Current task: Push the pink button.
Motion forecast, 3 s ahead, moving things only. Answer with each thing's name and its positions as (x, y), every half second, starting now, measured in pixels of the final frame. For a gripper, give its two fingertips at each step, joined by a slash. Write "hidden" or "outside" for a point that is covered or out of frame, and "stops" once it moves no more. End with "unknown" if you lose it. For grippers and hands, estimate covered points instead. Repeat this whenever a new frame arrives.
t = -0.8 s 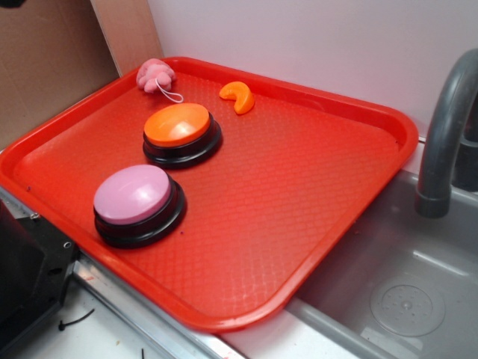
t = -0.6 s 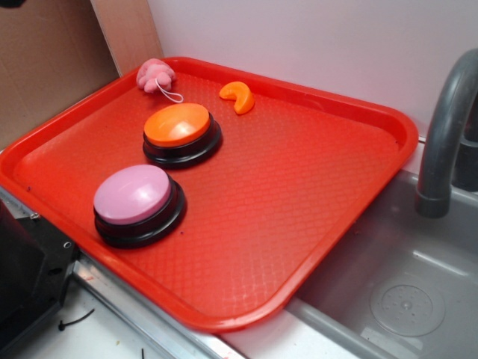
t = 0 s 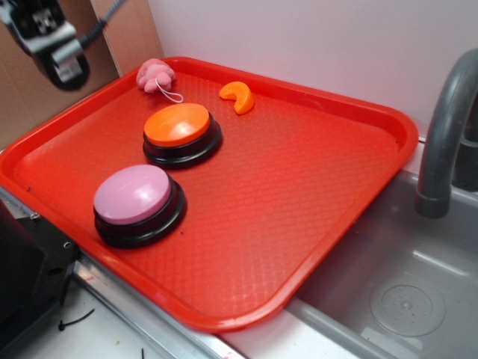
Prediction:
robot's right gripper: (53, 53)/(80, 74) (128, 153)/(148, 181) (154, 167)/(174, 201) (137, 129)/(160, 162) (119, 97)/(142, 126) (102, 68)/(129, 96) (91, 40)/(121, 67)

